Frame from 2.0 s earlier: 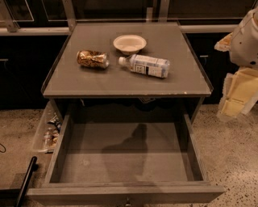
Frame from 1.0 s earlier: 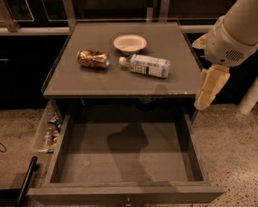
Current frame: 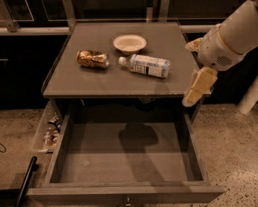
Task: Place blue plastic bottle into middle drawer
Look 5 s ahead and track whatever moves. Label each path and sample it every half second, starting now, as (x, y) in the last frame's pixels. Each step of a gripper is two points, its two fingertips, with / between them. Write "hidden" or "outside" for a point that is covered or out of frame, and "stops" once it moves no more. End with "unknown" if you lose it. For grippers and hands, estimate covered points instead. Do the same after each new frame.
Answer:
clear plastic bottle with blue-white label: (146, 66) (146, 66) (146, 66) (146, 66) (146, 66) (146, 66) (146, 66) (145, 67) (146, 66) (149, 68) (156, 74)
robot gripper with yellow fingers: (186, 104)/(186, 47) (174, 94)/(176, 44) (160, 83)/(165, 42) (152, 81)/(159, 44) (144, 79)/(152, 46) (144, 78)/(151, 49) (142, 73)/(146, 57) (143, 70)/(145, 58) (144, 70)/(146, 57) (147, 72)/(149, 58) (154, 79)/(156, 64)

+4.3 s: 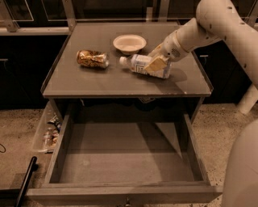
clear plastic bottle with blue-white label: (147, 66) (153, 72) (160, 79) (167, 91) (168, 102) (164, 111) (155, 130) (148, 145) (145, 145) (144, 143) (144, 143)
robot gripper with yellow fingers: (145, 69)/(147, 57) (152, 77)/(154, 62) (158, 84)/(160, 67) (165, 99)/(167, 79) (166, 111)/(169, 91) (162, 120)/(165, 100) (156, 139)/(157, 119) (150, 154)/(151, 134) (146, 153)/(147, 135) (144, 151)/(146, 133) (144, 151)/(146, 133)

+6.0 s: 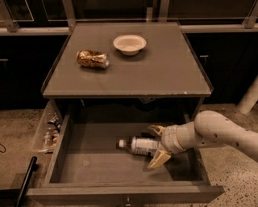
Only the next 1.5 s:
robot gripper with yellow fingers: (149, 167)/(148, 127) (154, 171)/(155, 123) (168, 171)/(167, 117) (180, 170)/(178, 112)

